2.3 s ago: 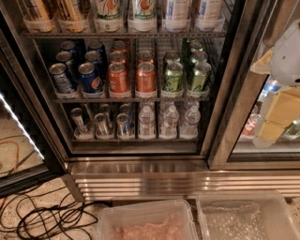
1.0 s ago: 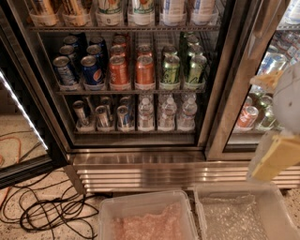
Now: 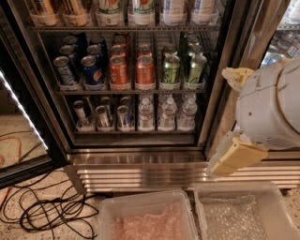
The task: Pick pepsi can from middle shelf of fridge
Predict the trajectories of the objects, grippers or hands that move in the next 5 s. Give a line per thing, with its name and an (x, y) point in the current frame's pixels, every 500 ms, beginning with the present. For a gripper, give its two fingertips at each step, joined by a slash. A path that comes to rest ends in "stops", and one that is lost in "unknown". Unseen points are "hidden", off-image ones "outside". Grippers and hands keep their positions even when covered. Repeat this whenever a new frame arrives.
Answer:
robot gripper: (223, 71)/(208, 174) (206, 87)/(189, 173) (188, 102)/(170, 173) (184, 107)/(164, 176) (174, 111)/(152, 172) (167, 111)/(141, 165) (168, 105)/(139, 159) (169, 100)/(136, 153) (161, 97)/(126, 148) (149, 96)/(113, 142) (139, 92)/(100, 135)

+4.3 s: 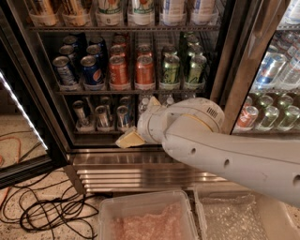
robot gripper: (153, 97)/(117, 144) (142, 93)/(104, 137) (132, 89)/(91, 131) (126, 84)/(83, 123) (128, 79)/(84, 114) (130, 73)/(85, 104) (125, 74)/(81, 105) (117, 77)/(75, 111) (109, 81)/(68, 117) (112, 79)/(71, 113) (109, 75)/(65, 105)

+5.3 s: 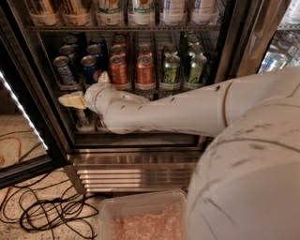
robot gripper: (105, 72)/(59, 99) (101, 75)/(53, 98) (104, 76)/(54, 97) (106, 74)/(64, 91) (107, 72)/(69, 87) (107, 69)/(71, 83) (107, 66)/(73, 79) (106, 64)/(74, 77) (106, 61)/(75, 75) (105, 61)/(78, 73) (105, 62)/(80, 72)

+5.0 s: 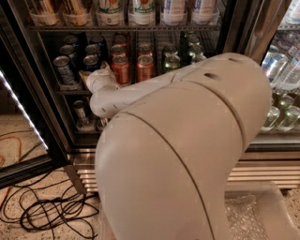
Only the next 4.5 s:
blue pepsi can: (94, 71) (95, 70) (96, 68) (97, 68) (96, 69) (94, 70) (91, 72) (91, 83) (91, 94) (91, 102)
robot gripper: (105, 62)/(80, 72) (105, 62)/(80, 72) (106, 61)/(81, 71) (108, 62)/(83, 71) (107, 63)/(82, 72) (106, 65)/(80, 74) (102, 68)/(76, 75) (100, 79)/(77, 86) (99, 89)/(77, 96) (97, 96)/(77, 104)

